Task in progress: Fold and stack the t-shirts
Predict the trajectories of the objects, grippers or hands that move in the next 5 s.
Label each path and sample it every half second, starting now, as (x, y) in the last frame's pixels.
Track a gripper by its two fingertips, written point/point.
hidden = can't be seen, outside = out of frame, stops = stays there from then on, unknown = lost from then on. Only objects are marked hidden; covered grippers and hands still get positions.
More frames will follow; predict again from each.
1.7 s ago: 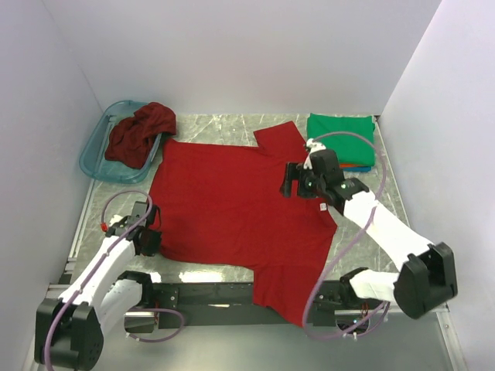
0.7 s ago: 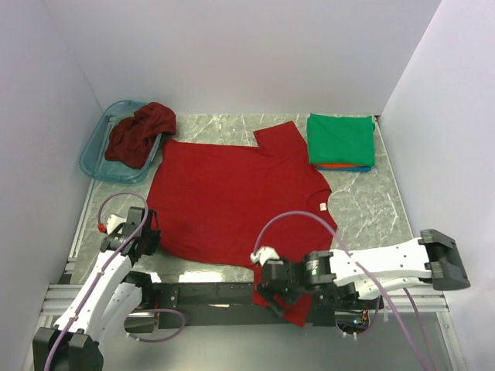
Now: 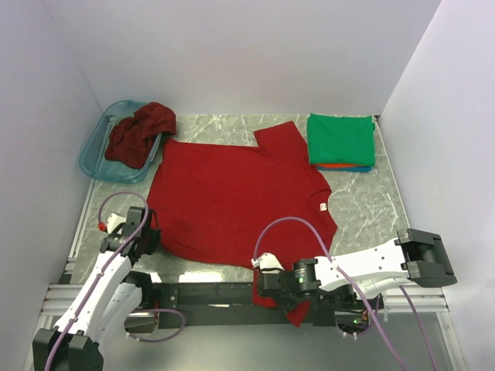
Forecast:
red t-shirt: (247, 211) (246, 204) (244, 197) (243, 191) (241, 186) stops
robot's left gripper: (157, 239)/(157, 239) (158, 236)/(158, 236) (161, 221)/(161, 221) (163, 208)/(163, 208) (159, 204)/(159, 204) (160, 196)/(160, 196) (152, 192)/(166, 171) (156, 205)/(171, 185) (142, 208)/(159, 187) (144, 214)/(161, 193) (146, 215)/(163, 194)
robot's right gripper: (282, 306)/(287, 301) (291, 267)/(291, 267) (291, 226)/(291, 226) (298, 201)/(298, 201) (299, 185)/(299, 185) (296, 177)/(296, 177) (289, 172)/(307, 168) (271, 198)/(290, 196) (250, 183)/(268, 181) (259, 182)/(278, 179) (256, 191)/(275, 187)

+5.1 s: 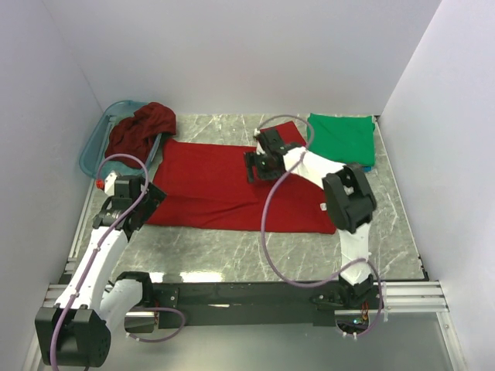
red t-shirt: (241, 184) (241, 184) (241, 184) (241, 191) (240, 205) (241, 214) stops
robot's left gripper: (146, 215)/(163, 194) (153, 209)/(169, 189) (172, 202)/(189, 185) (173, 207)/(190, 191) (170, 233)/(184, 213) (170, 246)/(183, 223) (153, 199)/(170, 177) (159, 179)/(174, 164) (158, 178)/(170, 166) (163, 177)/(165, 176) (168, 177)/(168, 177)
robot's right gripper: (249, 182)/(267, 179) (258, 174)/(278, 172) (277, 202)/(299, 201) (281, 216)/(303, 215) (280, 236)/(303, 234) (283, 245)/(307, 244) (286, 188)/(313, 192) (296, 195)/(323, 199) (291, 201)/(317, 204) (289, 201)/(315, 203) (283, 180)/(308, 184)

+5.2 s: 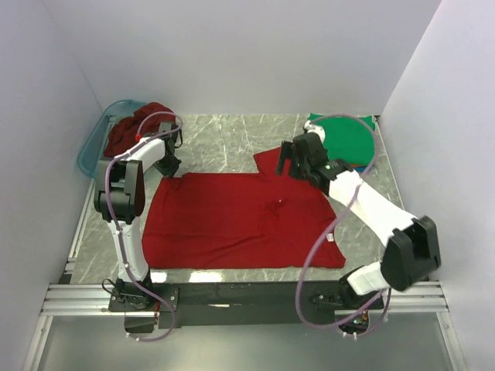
red t-shirt: (243, 217) (243, 217) (243, 217) (243, 217) (243, 217) (243, 217) (242, 218) (241, 222) (240, 228) (240, 232) (240, 233)
robot's left gripper: (171, 177)/(171, 177) (173, 178)/(173, 178) (166, 172)/(166, 172) (166, 172)/(166, 172) (166, 174)/(166, 174) (166, 175)/(166, 175) (164, 175)/(164, 175) (162, 191)/(162, 191) (157, 195)/(157, 195) (154, 199)/(154, 199) (153, 210)/(155, 209)
robot's right gripper: (280, 168)/(305, 172) (277, 133)/(298, 138) (280, 146)/(299, 148) (281, 149)/(298, 152) (279, 144)/(296, 147) (290, 147)/(290, 147) (290, 153)/(290, 153) (298, 172)/(298, 172) (305, 186)/(305, 186) (307, 202)/(307, 202) (304, 226)/(305, 226)

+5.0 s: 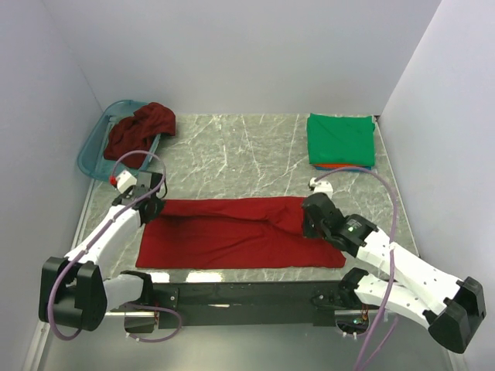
red t-shirt: (240, 233) (240, 233) (240, 233) (240, 233) (240, 233) (240, 233) (240, 233) (233, 230) (226, 220) (231, 217) (235, 221)
robot's left gripper: (153, 211)/(155, 209) (138, 226)/(155, 203) (158, 210)/(175, 189) (166, 215)/(185, 197) (163, 216)/(181, 198) (158, 211)/(176, 193) (183, 206)/(200, 193) (183, 217)/(201, 203) (186, 226)/(202, 211) (200, 237)/(215, 223) (214, 251)/(231, 239)
robot's right gripper: (304, 226)/(305, 226) (286, 238)/(309, 238) (284, 215)/(309, 213) (273, 224)/(296, 218) (250, 246)/(270, 238) (248, 242)/(270, 233) (285, 223)/(308, 229) (274, 205)/(295, 212) (250, 167)/(270, 173) (241, 156)/(260, 161) (240, 157)/(259, 161)

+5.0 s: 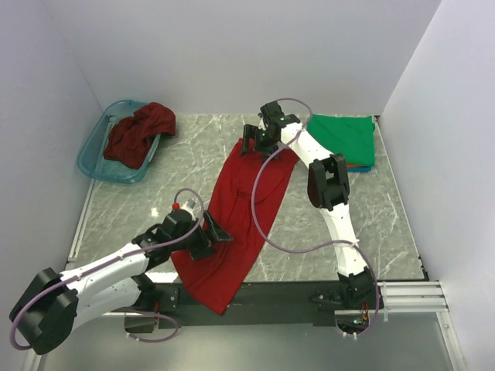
red t-shirt: (235, 221) (234, 222) (234, 222) (236, 219) (244, 206) (253, 197) stops
robot's left gripper: (214, 249)/(231, 237) (205, 241)/(226, 231) (197, 250)/(220, 241) (197, 250)/(219, 241) (214, 240)/(235, 230) (226, 236)/(245, 225) (212, 233)/(231, 222) (199, 262)/(214, 252) (204, 261)/(211, 257) (208, 259)/(208, 259) (209, 261)/(209, 261)
robot's right gripper: (240, 157)/(260, 161) (248, 165)/(271, 166) (241, 201)/(264, 203) (238, 200)/(261, 203) (247, 176)/(269, 181) (255, 167)/(277, 170) (266, 177)/(290, 180) (264, 234)/(287, 235) (259, 238)/(282, 239) (263, 265)/(287, 264) (267, 268)/(284, 268)

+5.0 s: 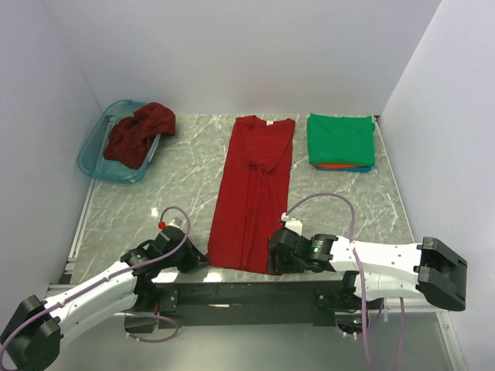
red t-shirt: (254, 196) (254, 197) (253, 201) (254, 198) (257, 184) (257, 175) stops
robot's left gripper: (209, 261)/(209, 261) (209, 261)/(209, 260) (205, 265)/(205, 265) (209, 256)/(210, 256) (225, 213)/(225, 213) (225, 187)/(226, 186) (229, 175)/(229, 175) (230, 168)/(230, 168) (219, 175)/(236, 167) (211, 174)/(232, 164) (176, 199)/(196, 185)
robot's right gripper: (267, 268)/(284, 268) (271, 269)/(279, 269) (276, 275)/(278, 275) (276, 268)/(279, 268) (279, 224)/(281, 224) (282, 198)/(284, 198) (284, 186)/(286, 186) (284, 182)/(286, 182) (280, 183)/(286, 184) (274, 174)/(296, 178) (252, 195)/(273, 195)

